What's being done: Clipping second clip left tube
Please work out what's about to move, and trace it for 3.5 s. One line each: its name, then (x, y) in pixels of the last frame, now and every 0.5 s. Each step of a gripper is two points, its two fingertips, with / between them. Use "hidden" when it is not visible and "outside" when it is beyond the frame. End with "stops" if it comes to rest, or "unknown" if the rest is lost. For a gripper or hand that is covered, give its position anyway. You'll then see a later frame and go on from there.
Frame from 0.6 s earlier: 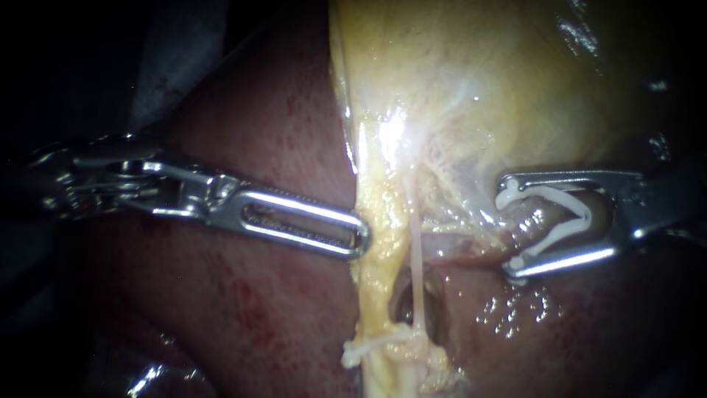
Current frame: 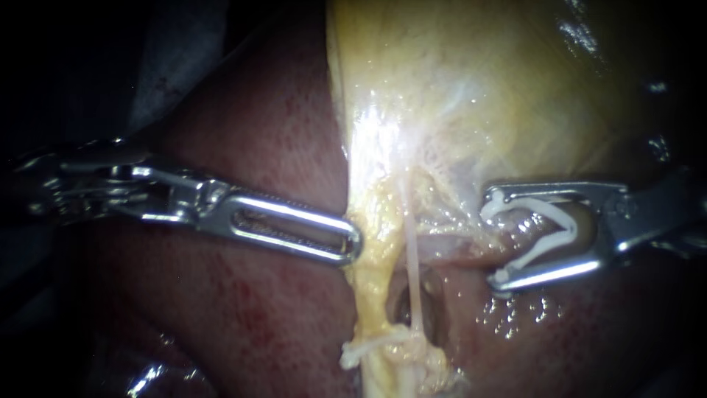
white surgical clip: (530, 238) (476, 273) (429, 303) (410, 316) (380, 329) (367, 329) (360, 330) (353, 333)
yellow gallbladder with duct: (482, 128) (477, 135) (473, 141) stops
left gripper: (360, 242)/(357, 247) (346, 251)/(343, 250) (335, 259)/(333, 253) (335, 261)/(333, 255) (336, 264)/(334, 258) stops
right gripper: (485, 196)/(493, 287) (432, 231)/(438, 319) (387, 262)/(391, 346) (374, 280)/(374, 358) (347, 291)/(344, 369) (330, 300)/(334, 371) (322, 314)/(325, 359) (315, 328)/(315, 344)

